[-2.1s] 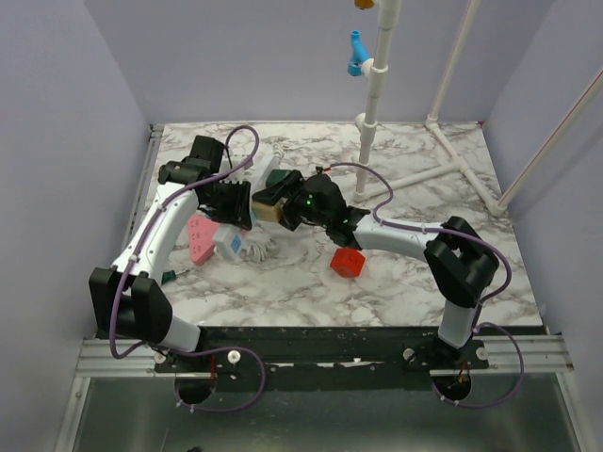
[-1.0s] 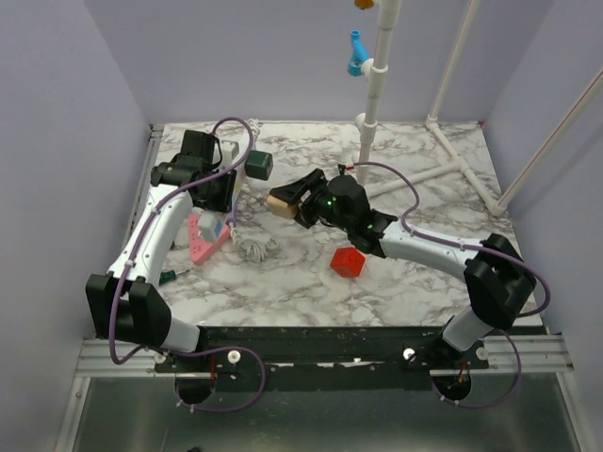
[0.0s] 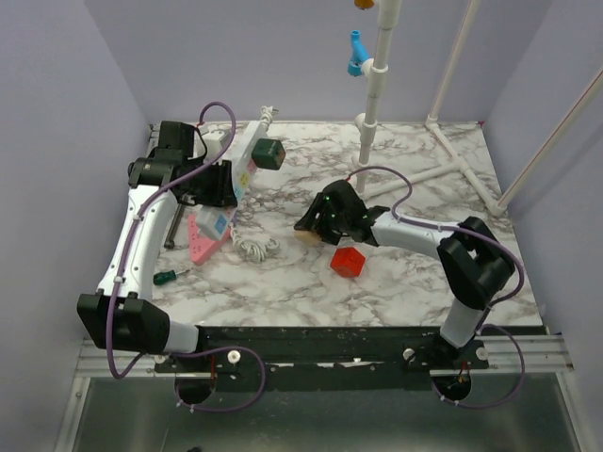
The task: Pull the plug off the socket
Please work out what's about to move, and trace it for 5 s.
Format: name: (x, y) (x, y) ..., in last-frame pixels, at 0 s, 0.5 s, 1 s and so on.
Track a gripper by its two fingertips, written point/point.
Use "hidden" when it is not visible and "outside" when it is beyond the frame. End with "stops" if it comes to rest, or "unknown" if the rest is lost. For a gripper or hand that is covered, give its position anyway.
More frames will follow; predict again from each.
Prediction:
white power strip: (236, 179) (236, 179) (236, 181) (235, 183) (232, 193) (232, 194) (231, 194) (231, 194) (231, 195) (233, 197) (228, 195)
beige cube plug: (308, 234) (314, 238) (322, 241) (333, 242) stops
dark green cube plug: (269, 153) (269, 155) (269, 156) (268, 158) (267, 169) (266, 170) (265, 170) (265, 170) (265, 170) (269, 174) (278, 182)
red cube plug: (348, 262) (349, 263) (353, 266) (363, 271) stops
robot's left gripper: (226, 201)/(236, 202) (227, 202)/(237, 204) (227, 202)/(237, 203) (225, 206)/(235, 208) (222, 215)/(231, 218) (222, 215)/(231, 218) (222, 216)/(231, 219) (222, 214)/(232, 216) (222, 217)/(231, 219) stops
robot's right gripper: (298, 226)/(315, 236) (303, 231)/(321, 239) (309, 231)/(335, 241) (314, 192)/(344, 202) (288, 165)/(311, 179) (276, 162)/(293, 177) (263, 162)/(278, 177) (254, 166)/(266, 180) (254, 166)/(264, 179) (259, 171)/(268, 183) (268, 179)/(276, 191)

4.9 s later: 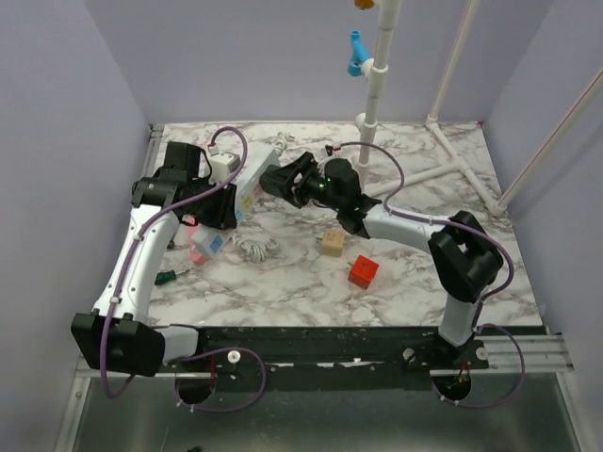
white power strip: (237, 199) (208, 188) (219, 192) (241, 211) (253, 224) (253, 228) (252, 228) (244, 226) stops
beige cube plug: (333, 242) (333, 242) (332, 242) (332, 243) (332, 242) (321, 238) stops
dark green cube plug: (275, 180) (289, 190) (309, 212) (330, 224) (352, 227) (357, 238) (351, 244) stops
robot's left gripper: (224, 219)/(233, 222) (200, 208)/(211, 209) (212, 207)/(222, 209) (238, 232)/(247, 235) (243, 239)/(252, 243) (239, 241)/(257, 250) (235, 224)/(262, 239) (209, 197)/(239, 206) (205, 195)/(234, 199) (191, 199)/(223, 197) (182, 205)/(214, 203)
robot's right gripper: (265, 177)/(273, 190) (278, 186)/(286, 198) (301, 209)/(314, 218) (317, 225)/(335, 234) (346, 221)/(364, 231) (346, 234)/(368, 246) (351, 225)/(378, 240) (374, 188)/(405, 201) (408, 168)/(439, 182) (418, 202)/(449, 212) (429, 202)/(459, 216)

